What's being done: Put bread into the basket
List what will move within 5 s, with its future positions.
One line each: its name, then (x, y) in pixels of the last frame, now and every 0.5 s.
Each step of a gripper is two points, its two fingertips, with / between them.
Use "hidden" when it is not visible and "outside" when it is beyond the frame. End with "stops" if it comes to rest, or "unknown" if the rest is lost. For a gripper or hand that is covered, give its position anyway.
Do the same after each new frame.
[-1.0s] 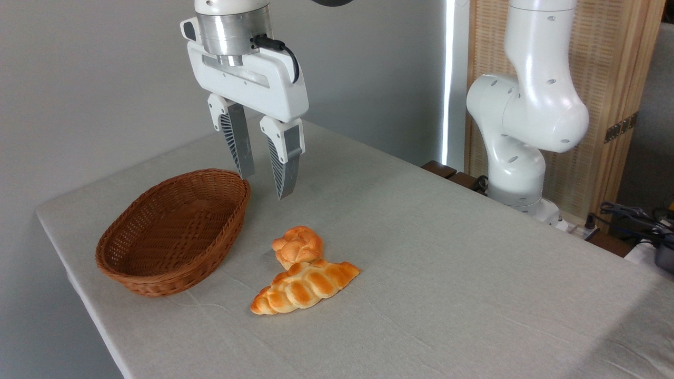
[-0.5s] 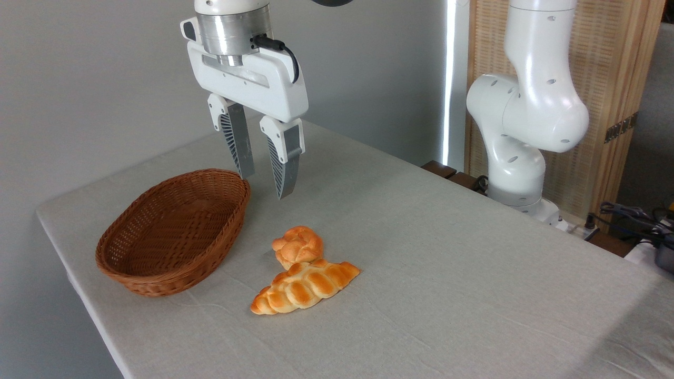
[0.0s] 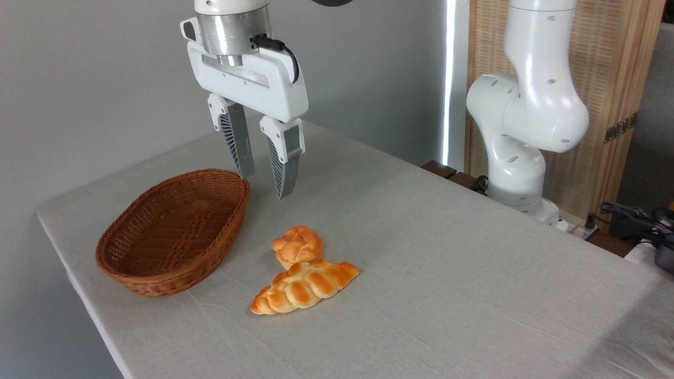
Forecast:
robot gripper: (247, 177)/(285, 197) (247, 177)/(285, 197) (247, 177)/(285, 197) (248, 177)/(286, 197) (249, 177)/(286, 197) (249, 177)/(286, 197) (251, 181)/(288, 201) (257, 190)/(290, 210) (272, 213)/(304, 234) (286, 226)/(316, 245) (289, 235)/(316, 253)

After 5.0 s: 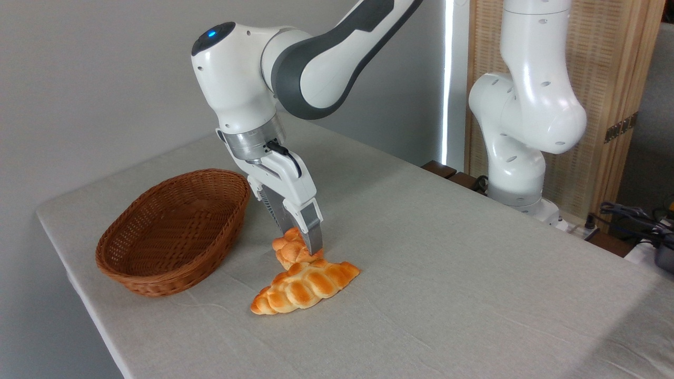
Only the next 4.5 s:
round bread roll: (298, 247) (298, 248) (298, 249) (295, 251) (243, 212) (184, 202) (180, 208) (179, 245) stops
robot gripper: (289, 235)/(316, 253) (289, 239)/(316, 258) (288, 240)/(315, 258) (286, 240)/(307, 253) (236, 195)/(258, 214) (176, 189)/(201, 207) (171, 195)/(196, 216) (168, 199)/(201, 222) (203, 191)/(237, 213) (251, 189)/(279, 214)

